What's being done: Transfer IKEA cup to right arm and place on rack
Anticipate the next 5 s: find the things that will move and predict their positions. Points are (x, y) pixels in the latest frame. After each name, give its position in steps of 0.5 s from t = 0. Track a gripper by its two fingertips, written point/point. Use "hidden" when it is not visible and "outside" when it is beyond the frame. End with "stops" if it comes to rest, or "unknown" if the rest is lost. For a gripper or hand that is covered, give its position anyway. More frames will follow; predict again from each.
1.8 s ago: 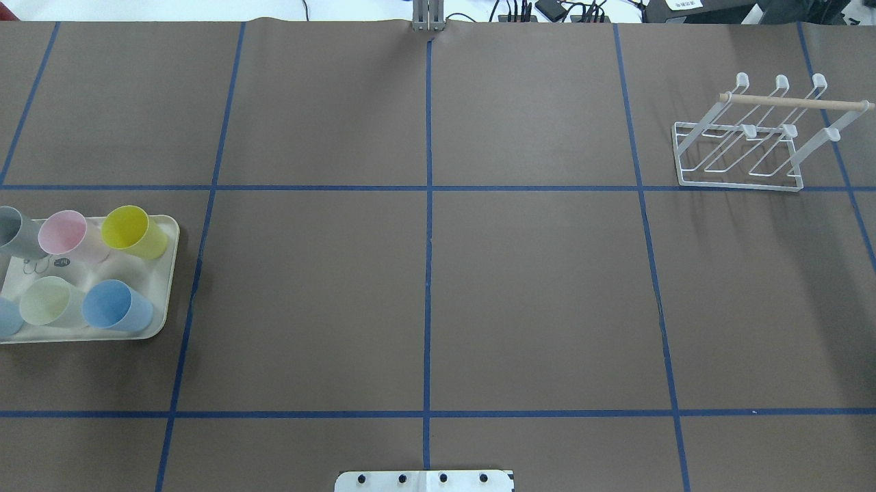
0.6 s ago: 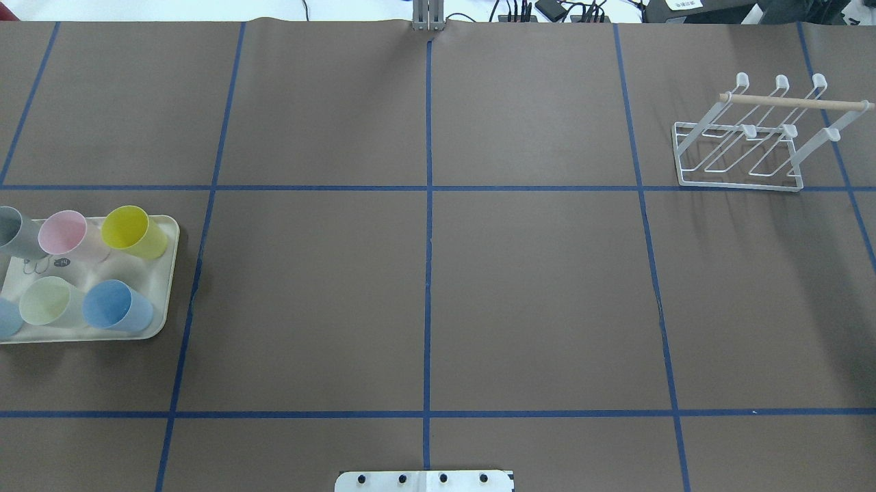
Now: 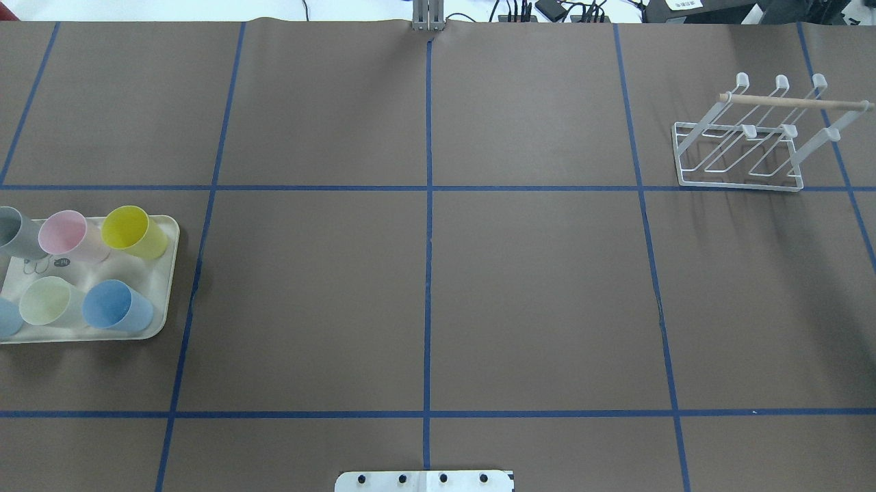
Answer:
robot's left gripper: outside outside outside outside outside/(7, 218) outside/(0, 221) outside outside outside outside outside
robot's right gripper: outside outside (860, 130)/outside (845, 127)/outside (842, 128)/outside (842, 128)/outside (841, 128)/outside (841, 128)/outside (841, 130)/outside (841, 129)/outside (834, 122)/outside

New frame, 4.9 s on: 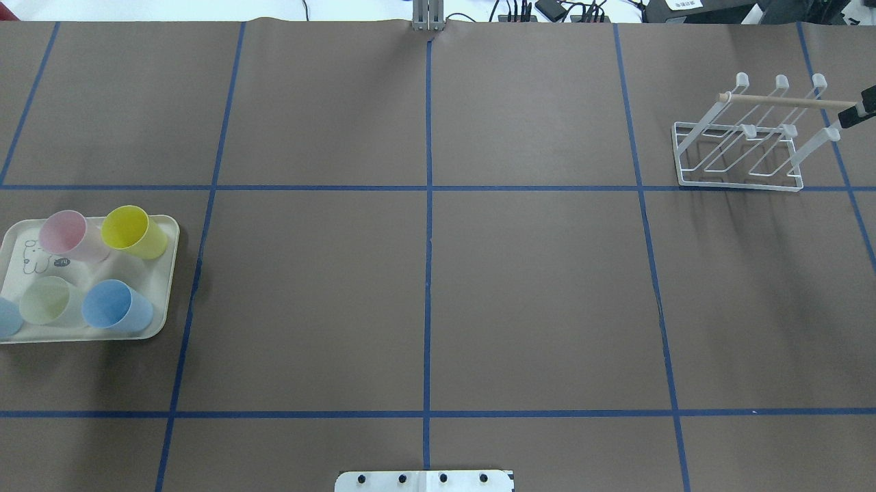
grey cup: hidden hidden (25, 57) (166, 57) (308, 53) (395, 35) (391, 24) (408, 30) (429, 39) (441, 46) (447, 51)
robot's left gripper: outside outside outside (155, 80)/(156, 79) (292, 79)/(292, 78) (386, 69)/(386, 67) (380, 56)/(380, 54) (415, 68)/(415, 66) (431, 75)/(430, 73) (446, 83)/(445, 81) (448, 88)/(447, 86)
robot's right gripper: (839, 124)/outside (776, 95)/(829, 94) (658, 56)/(711, 72) (564, 54)/(607, 86) (515, 52)/(547, 97) (472, 36)/(495, 92) (457, 19)/(477, 82) (450, 22)/(469, 85) (445, 28)/(464, 91) (446, 26)/(463, 89) (451, 22)/(464, 86)

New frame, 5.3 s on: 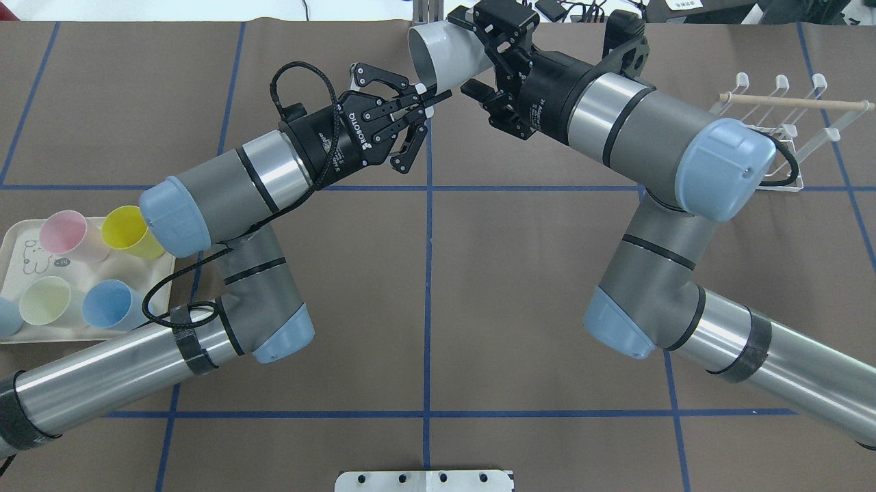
grey cup: (449, 53) (455, 58) (458, 62) (455, 59) (473, 40) (567, 39) (661, 38) (755, 37) (840, 64) (855, 87) (854, 101)
robot's left gripper: (448, 89)/(448, 87) (453, 95)/(452, 93) (456, 98)/(456, 96) (455, 104)/(453, 99) (456, 131)/(438, 79) (450, 136)/(426, 66) (446, 135)/(431, 69) (442, 139)/(455, 86) (434, 129)/(464, 84) (431, 132)/(463, 89) (431, 134)/(463, 91)
robot's right gripper: (454, 17)/(466, 83) (456, 16)/(467, 82) (456, 16)/(467, 82) (458, 19)/(463, 70) outside/(479, 49) outside/(550, 19) outside/(671, 12) (749, 0)/(790, 14) (831, 42)/outside (840, 67)/outside (839, 81)/outside

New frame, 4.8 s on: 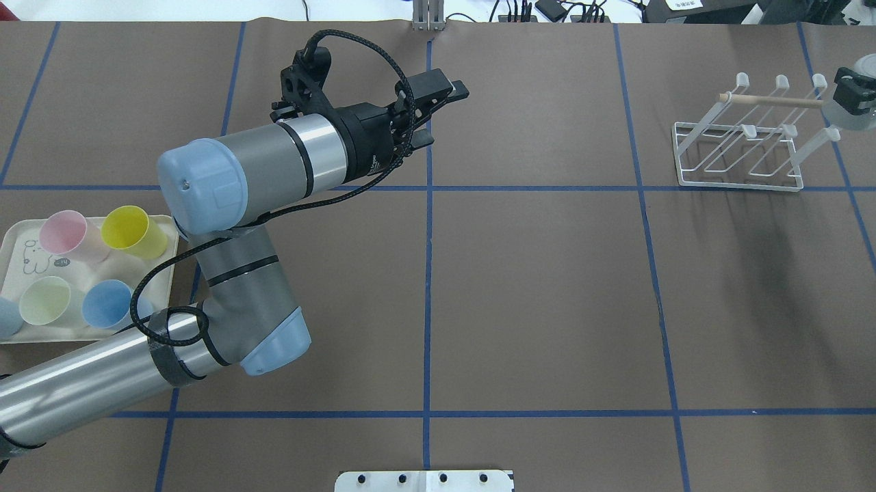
grey cup: (856, 96) (853, 106) (851, 113) (851, 115) (851, 118) (850, 120) (849, 123) (832, 137) (814, 150) stops
robot's left gripper: (431, 133)/(463, 91) (431, 135)/(463, 92) (431, 135)/(463, 92) (431, 136)/(463, 94) (430, 137)/(461, 95) (428, 138)/(459, 97) (426, 140)/(458, 99) (427, 142)/(458, 100) (420, 146)/(451, 106) (392, 144)/(425, 105) (289, 145)/(326, 117)
robot's right gripper: (840, 74)/outside (835, 88)/outside (833, 95)/outside (833, 97)/outside (834, 101)/outside (834, 102)/outside (834, 107)/outside (833, 109)/outside (827, 109)/outside (815, 104)/(871, 99) (791, 93)/(841, 98)

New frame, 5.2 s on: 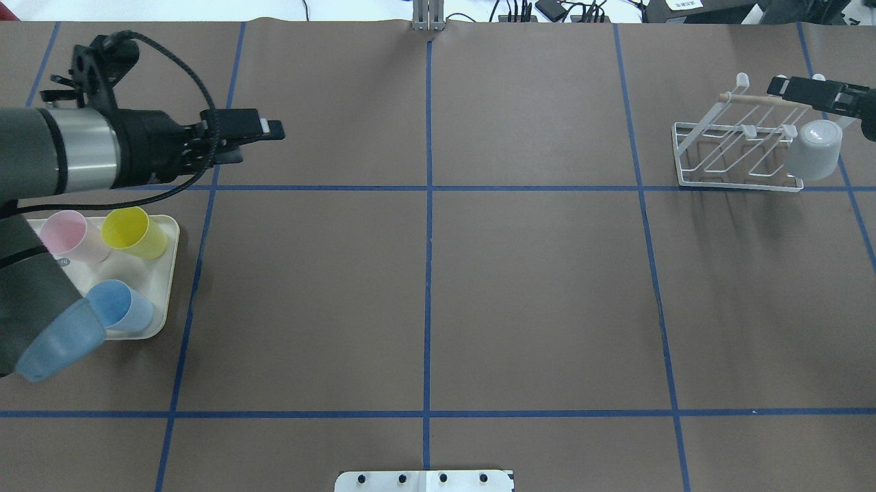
pink cup: (74, 238) (74, 238) (74, 238) (74, 238) (74, 238) (74, 238) (74, 238) (74, 238) (71, 236) (53, 223) (36, 157)
robot's left gripper: (246, 152)/(284, 130) (123, 166)/(164, 162) (27, 186)/(74, 200) (9, 194)/(55, 214) (17, 194)/(62, 213) (17, 201)/(62, 219) (29, 213)/(73, 232) (39, 220)/(72, 234) (54, 224)/(63, 228) (31, 215)/(32, 215) outside
robot's right gripper: (772, 86)/(819, 96) (706, 66)/(740, 92) (634, 59)/(662, 97) (588, 56)/(616, 97) (581, 60)/(609, 100) stops

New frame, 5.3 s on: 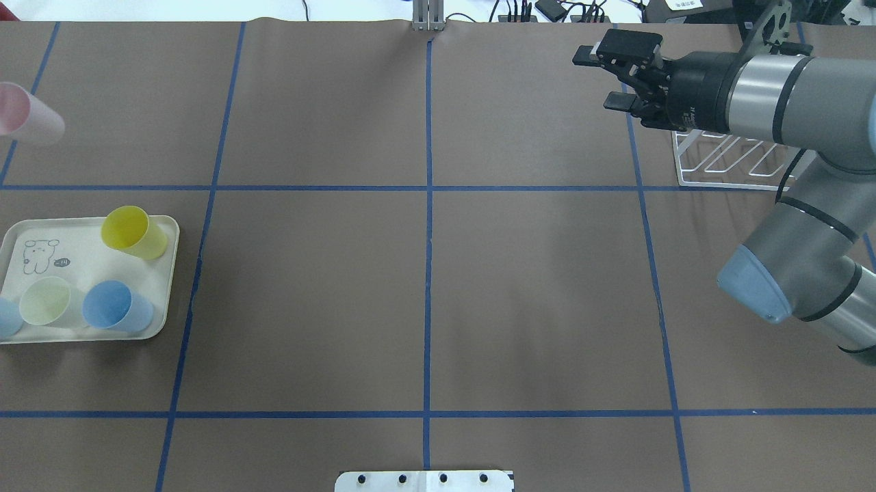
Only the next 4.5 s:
pink cup: (25, 115) (75, 88) (126, 62) (188, 44) (291, 51) (389, 53) (423, 57) (454, 64) (480, 77) (494, 89)
robot's left gripper: outside (24, 53)/(25, 52) (84, 49)/(84, 48) (175, 70)/(175, 68) (286, 85)/(285, 83) (382, 88)/(381, 87) (422, 84)/(422, 82) (450, 102)/(449, 100) (471, 114)/(471, 112) (485, 124)/(485, 122)
robot's right gripper: (577, 58)/(605, 99) (577, 54)/(604, 96) (577, 41)/(597, 91) (578, 26)/(589, 83) (561, 32)/(558, 96) (543, 35)/(535, 100) (523, 48)/(518, 111) (518, 52)/(515, 114) stops

